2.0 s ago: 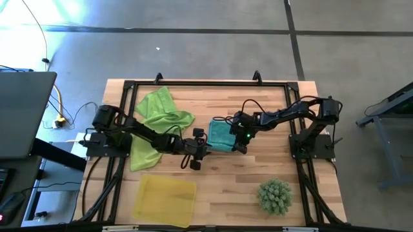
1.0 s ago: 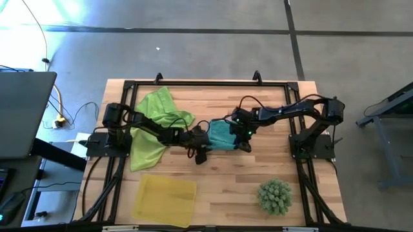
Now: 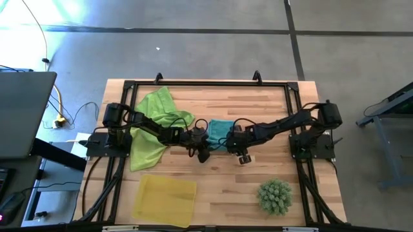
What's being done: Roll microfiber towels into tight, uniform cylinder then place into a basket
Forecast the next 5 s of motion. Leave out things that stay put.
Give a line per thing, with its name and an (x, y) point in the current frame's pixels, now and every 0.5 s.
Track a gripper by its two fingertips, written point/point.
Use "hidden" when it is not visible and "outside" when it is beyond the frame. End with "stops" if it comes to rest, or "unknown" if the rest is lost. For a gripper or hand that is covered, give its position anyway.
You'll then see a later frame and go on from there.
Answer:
teal microfiber towel: (221, 135) (221, 138) (219, 137) (220, 136) (219, 137) (217, 139) (216, 139) (215, 138) (214, 138) (212, 138) (216, 141)
robot's left gripper: (210, 146)/(212, 150) (210, 150)/(212, 154) (211, 148)/(212, 154) (210, 141)/(210, 148) (210, 144)/(210, 148) (204, 152)/(205, 152) (205, 150)/(205, 151) (205, 150)/(205, 150) (205, 150)/(206, 151) (200, 141)/(200, 145) (209, 148)/(208, 152)

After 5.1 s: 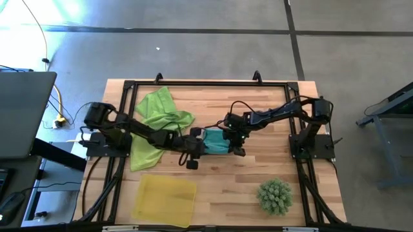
robot's right gripper: (229, 152)/(229, 152) (229, 152)/(229, 152) (229, 152)/(229, 152) (228, 152)/(228, 152) (236, 153)/(236, 150) (231, 155)/(228, 150) (228, 147)/(227, 142) (228, 148)/(227, 141) (228, 144)/(228, 143) (230, 152)/(230, 152) (230, 151)/(230, 151)

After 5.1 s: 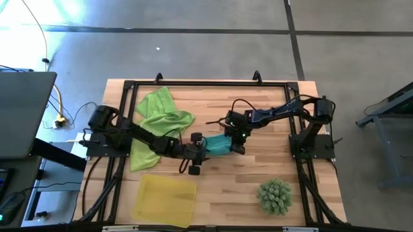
robot's left gripper: (210, 152)/(210, 158) (206, 149)/(206, 155) (205, 151)/(206, 156) (205, 152)/(206, 157) (205, 152)/(207, 157) (205, 151)/(207, 156) (206, 150)/(208, 155) (206, 151)/(208, 156) (205, 154)/(205, 160) (212, 146)/(213, 152) (211, 147)/(212, 149)
robot's right gripper: (230, 150)/(230, 150) (229, 151)/(229, 150) (234, 151)/(232, 146) (232, 147)/(230, 141) (239, 147)/(238, 141) (233, 142)/(232, 135) (228, 147)/(227, 140) (230, 146)/(229, 140) stops

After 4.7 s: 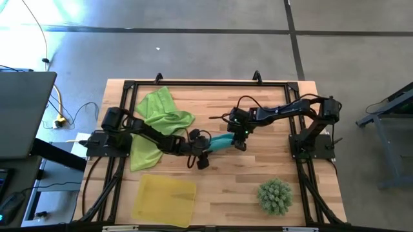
teal microfiber towel: (220, 142) (221, 141) (221, 141) (221, 140) (221, 140) (219, 140) (220, 140) (222, 141) (223, 142) (221, 144) (207, 154)
robot's left gripper: (211, 146)/(212, 151) (210, 148)/(210, 149) (209, 147)/(210, 148) (209, 147)/(210, 148) (211, 148)/(212, 149) (209, 143)/(210, 149) (217, 140)/(217, 146) (220, 140)/(220, 146) (217, 145)/(217, 146) (216, 145)/(216, 146) (203, 162)/(203, 163)
robot's right gripper: (232, 143)/(232, 143) (237, 143)/(236, 138) (233, 144)/(231, 139) (233, 144)/(231, 137) (233, 144)/(231, 137) (232, 142)/(232, 139) (232, 143)/(232, 142) (232, 144)/(232, 144) (232, 144)/(233, 139) (237, 140)/(237, 135) (238, 140)/(238, 134)

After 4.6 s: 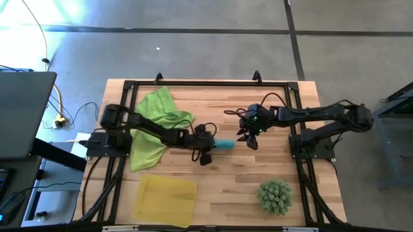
teal microfiber towel: (220, 144) (204, 157) (188, 170) (175, 181) (173, 184) stops
robot's left gripper: (216, 145)/(216, 146) (196, 166)/(196, 167) (174, 176)/(174, 177) (171, 180)/(171, 181) (169, 186)/(169, 187) (169, 185)/(169, 190) (169, 176)/(169, 182) (173, 139)/(173, 143) (179, 115)/(180, 118) (176, 110)/(179, 115) (176, 108)/(178, 114)
robot's right gripper: (237, 140)/(237, 135) (238, 140)/(238, 134) (237, 136)/(238, 130) (237, 134)/(238, 128) (235, 132)/(236, 127) (235, 132)/(236, 127) (235, 132)/(236, 127) (235, 133)/(236, 127) (236, 132)/(236, 127) (232, 130)/(233, 124) (232, 130)/(233, 124)

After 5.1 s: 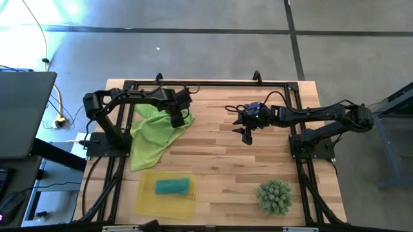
green microfiber towel: (164, 115) (171, 117) (177, 119) (181, 122) (181, 122) (182, 122) (182, 122) (189, 125) (205, 130) (217, 133) (223, 136)
robot's left gripper: (177, 109)/(178, 114) (188, 109)/(188, 109) (200, 109)/(200, 109) (201, 113)/(201, 113) (201, 111)/(201, 111) (201, 110)/(201, 111) (201, 110)/(201, 110) (201, 110)/(202, 112) (211, 120)/(211, 125) (221, 121)/(221, 126) (215, 129)/(215, 134)
robot's right gripper: (232, 130)/(233, 124) (229, 119)/(231, 113) (218, 119)/(221, 113) (210, 124)/(211, 118) (210, 120)/(212, 115) (208, 118)/(211, 114) (209, 118)/(209, 118) (214, 127)/(214, 127) (239, 132)/(239, 132) (251, 136)/(251, 136) (255, 141)/(255, 141)

